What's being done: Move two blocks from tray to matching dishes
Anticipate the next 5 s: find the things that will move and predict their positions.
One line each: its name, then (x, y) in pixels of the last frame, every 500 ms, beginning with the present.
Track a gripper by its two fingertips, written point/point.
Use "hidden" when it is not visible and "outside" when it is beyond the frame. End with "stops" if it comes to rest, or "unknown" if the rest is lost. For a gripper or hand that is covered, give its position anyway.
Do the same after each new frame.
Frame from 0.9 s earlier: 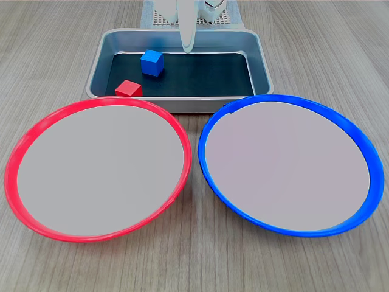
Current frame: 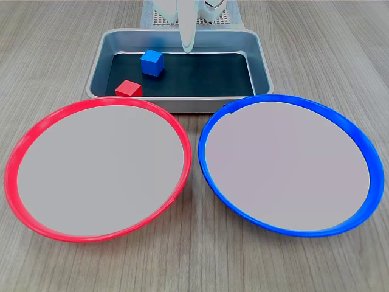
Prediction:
blue cube: (152, 63) (152, 63) (152, 63) (152, 63) (181, 87) (230, 126) (279, 166) (289, 173) stops
red cube: (129, 92) (129, 92) (129, 92) (129, 92) (129, 92) (129, 92) (129, 92) (129, 92) (122, 91) (177, 27) (122, 112)
white robot gripper: (187, 52)/(188, 50) (151, 24)/(157, 19) (152, 54)/(161, 38) (149, 67)/(156, 51) (155, 67)/(159, 55) (167, 60)/(166, 52) (179, 53)/(174, 50) (163, 78)/(136, 71) (132, 97)/(108, 89) (186, 40)/(163, 31) (111, 119)/(123, 102)

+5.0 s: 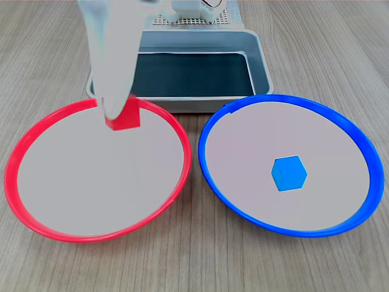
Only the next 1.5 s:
red cube: (122, 112) (94, 164) (89, 175) (89, 175)
white robot gripper: (111, 119)/(123, 102) (113, 103)/(124, 76) (161, 59)/(164, 50) (175, 50)/(176, 47)

